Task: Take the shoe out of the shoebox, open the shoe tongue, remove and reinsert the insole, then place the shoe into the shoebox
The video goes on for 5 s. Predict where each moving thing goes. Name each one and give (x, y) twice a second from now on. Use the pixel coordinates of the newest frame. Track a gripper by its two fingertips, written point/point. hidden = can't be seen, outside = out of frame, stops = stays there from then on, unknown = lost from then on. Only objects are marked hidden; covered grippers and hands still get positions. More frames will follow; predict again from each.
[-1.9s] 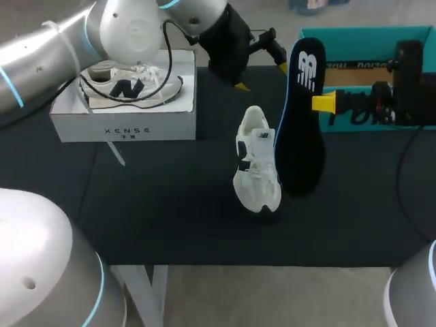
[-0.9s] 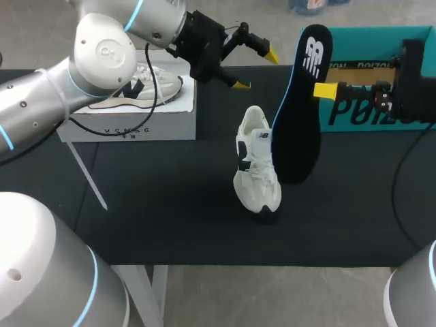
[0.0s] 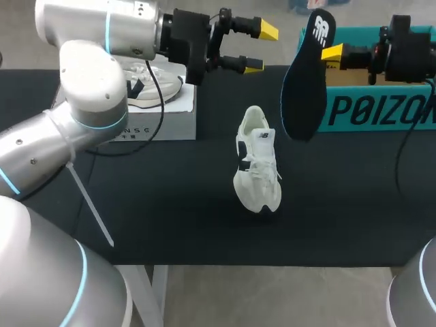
black and blue insole: (307, 81) (300, 71) (292, 73) (291, 67) (290, 66) (288, 59) (288, 59) (287, 60) (286, 58) (285, 51) (287, 42)
robot's left gripper: (276, 36)/(263, 64) (288, 58)/(276, 81) (295, 72)/(290, 82) (291, 77)/(290, 78) (291, 76)/(290, 77) (292, 65)/(291, 66) (292, 65)/(291, 67) (288, 65)/(287, 67) (286, 64)/(285, 66) (285, 58)/(284, 60) (291, 40)/(291, 43)
robot's right gripper: (322, 56)/(322, 56) (311, 44)/(311, 44) (301, 46)/(301, 47) (306, 31)/(307, 41) (305, 25)/(316, 42) (303, 19)/(323, 29) (298, 8)/(326, 21) (303, 7)/(327, 23) (304, 8)/(329, 25) (305, 17)/(330, 33) (307, 15)/(332, 31)

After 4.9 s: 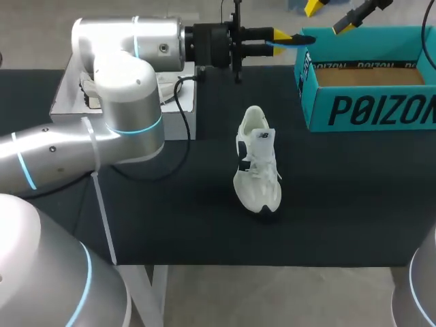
black and blue insole: (287, 42) (290, 42) (287, 46) (284, 50) (281, 54) (281, 56) (285, 62) (288, 67) (291, 71) (293, 75) (292, 75)
robot's left gripper: (290, 43)/(290, 45) (290, 37)/(290, 39) (287, 34)/(287, 35) (282, 38)/(282, 38) (279, 37)/(279, 37) (278, 34)/(278, 33) (281, 42)/(281, 41) (290, 51)/(290, 49) (292, 49)/(292, 48) (293, 55)/(293, 53) (292, 55)/(292, 53)
robot's right gripper: (307, 15)/(332, 31) (307, 15)/(331, 31) (315, 12)/(339, 29) (336, 24)/(360, 41) (324, 23)/(352, 38) (322, 23)/(351, 34) (305, 20)/(343, 27) (282, 18)/(324, 16) (278, 22)/(325, 19) stops

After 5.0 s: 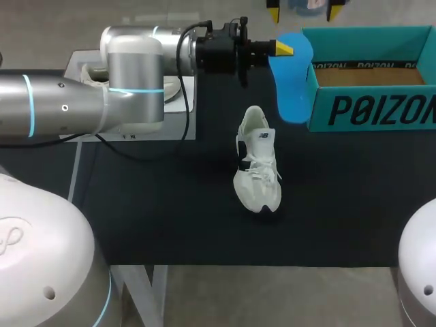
black and blue insole: (292, 75) (292, 74) (290, 74) (287, 67) (282, 55) (275, 40) (273, 25) (274, 14) (276, 9) (278, 11) (284, 12)
robot's left gripper: (292, 55)/(292, 53) (292, 54)/(292, 52) (290, 55)/(290, 53) (286, 42)/(286, 41) (283, 38)/(283, 37) (276, 20)/(276, 20) (275, 12)/(275, 13) (277, 5)/(277, 7) (278, 13)/(278, 15) (278, 18)/(278, 20) (284, 15)/(284, 16)
robot's right gripper: (278, 22)/(325, 21) (276, 20)/(323, 19) (276, 19)/(322, 19) (290, 16)/(331, 24) (305, 14)/(340, 31) (323, 9)/(348, 40) (330, 9)/(343, 47) (330, 14)/(344, 52) (334, 12)/(345, 53) (335, 10)/(342, 51) (325, 7)/(330, 40)

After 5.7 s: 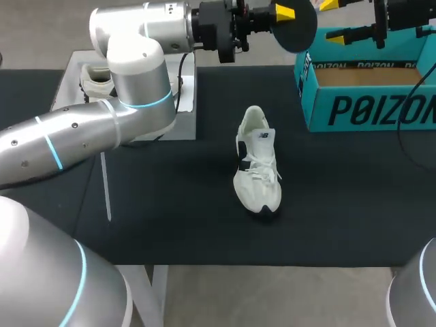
black and blue insole: (292, 13) (294, 11) (297, 10) (301, 8) (305, 8) (309, 8) (312, 8) (308, 7) (305, 6) (300, 2) (297, 1)
robot's left gripper: (294, 18)/(294, 19) (299, 19)/(298, 21) (302, 19)/(302, 21) (300, 18)/(300, 20) (299, 19)/(299, 22) (277, 7)/(272, 36) (229, 23)/(215, 57) (181, 52)/(163, 80) (169, 64)/(149, 90) stops
robot's right gripper: (320, 9)/(324, 35) (311, 9)/(314, 26) (303, 12)/(305, 24) (305, 16)/(306, 21) (304, 20)/(304, 22) (309, 17)/(309, 19) (319, 16)/(319, 18) (316, 14)/(316, 16) (312, 11)/(312, 13) (305, 3)/(306, 5) outside/(303, 0)

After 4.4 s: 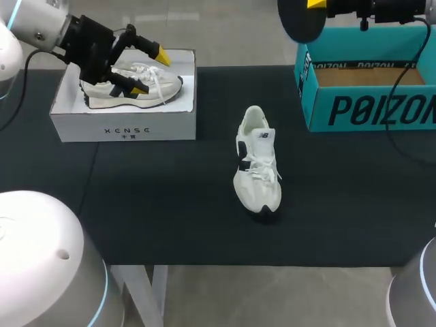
black and blue insole: (301, 3) (297, 1) (297, 1) (292, 1) (283, 2) (277, 3) (269, 6) (260, 16) (257, 31) (257, 36) (256, 58)
robot's right gripper: (307, 5)/(308, 7) outside/(303, 0) outside/(303, 0) outside outside (279, 9)/(279, 9) (278, 10)/(278, 10) (268, 34)/(268, 34) (264, 51)/(265, 51) (264, 54)/(264, 54) (263, 78)/(264, 77)

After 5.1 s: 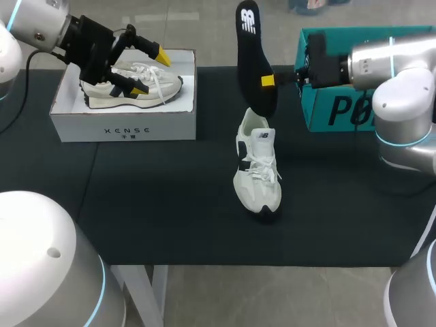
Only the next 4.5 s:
black and blue insole: (255, 63) (252, 80) (253, 96) (255, 115) (258, 122) (257, 120) (257, 127) (256, 129) (256, 130) (255, 140)
robot's right gripper: (262, 81)/(263, 81) (258, 97)/(258, 96) (256, 113)/(257, 113) (260, 130)/(261, 130) (262, 137)/(265, 137) (264, 124)/(267, 125) (263, 138)/(264, 138) (266, 120)/(268, 120) (265, 111)/(266, 111) (265, 123)/(265, 123)

